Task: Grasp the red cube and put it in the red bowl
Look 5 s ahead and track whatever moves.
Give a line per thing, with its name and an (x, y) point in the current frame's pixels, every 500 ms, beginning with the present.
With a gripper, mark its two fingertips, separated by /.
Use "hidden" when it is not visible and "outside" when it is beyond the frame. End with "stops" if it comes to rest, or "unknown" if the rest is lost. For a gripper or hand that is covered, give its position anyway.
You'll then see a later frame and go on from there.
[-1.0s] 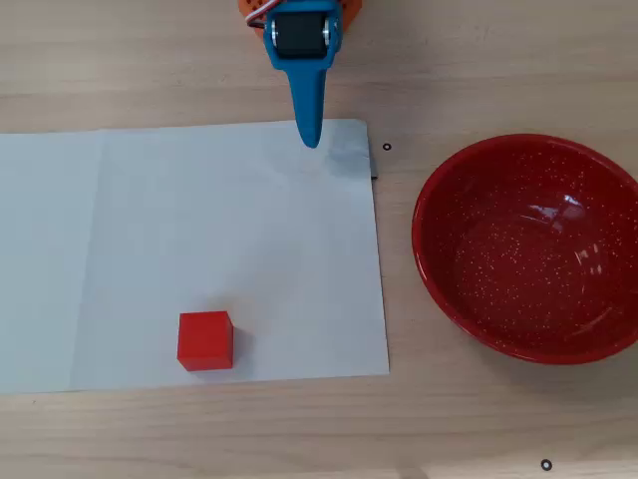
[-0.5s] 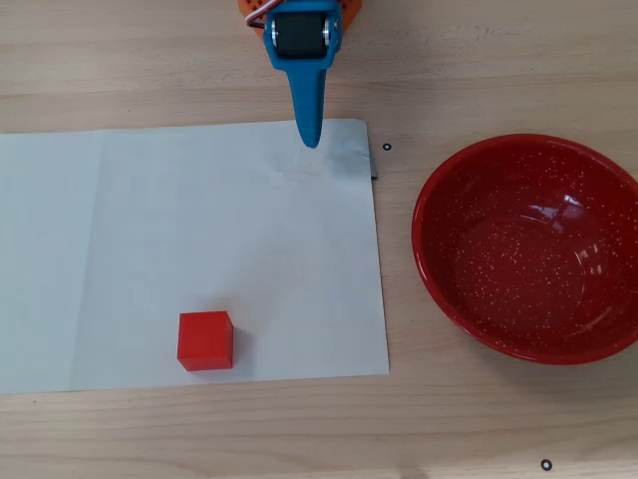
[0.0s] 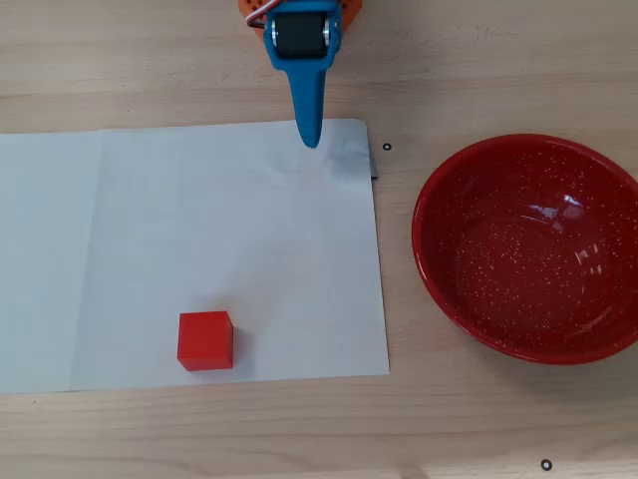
red cube: (205, 340) (205, 340) (205, 340) (205, 340) (205, 340) (205, 340) (205, 340) (205, 340) (205, 340) (205, 335) (205, 308)
blue gripper: (312, 146)/(311, 140) (303, 108)/(303, 104) (268, 99)/(269, 95) (226, 165)/(228, 158) (208, 253)/(214, 228) (186, 324)/(199, 257) (170, 381)/(189, 284) (183, 387)/(195, 297) (197, 393)/(201, 309) (207, 389)/(205, 314) (205, 349)/(206, 290)

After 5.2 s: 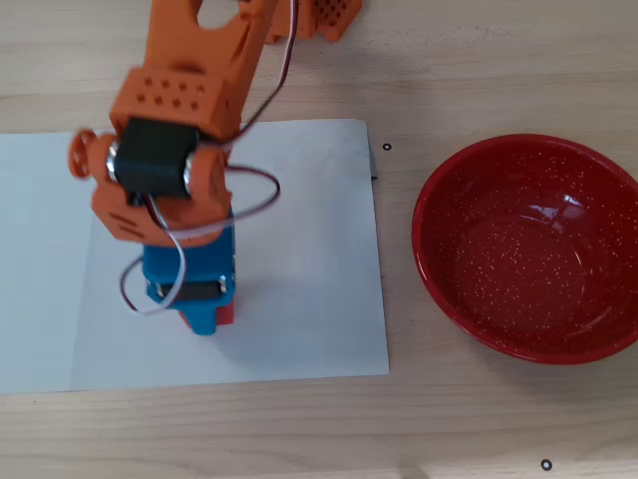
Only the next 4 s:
red cube: (205, 297) (205, 188) (402, 110) (541, 151) (563, 288) (493, 253) stops
blue gripper: (204, 333)/(206, 280) (207, 231)/(210, 172) (413, 152)/(395, 103) (567, 159)/(523, 112) (601, 171)/(539, 136) (504, 131)/(497, 125) (342, 90)/(341, 86) (309, 137)/(309, 132) (308, 153)/(308, 146)

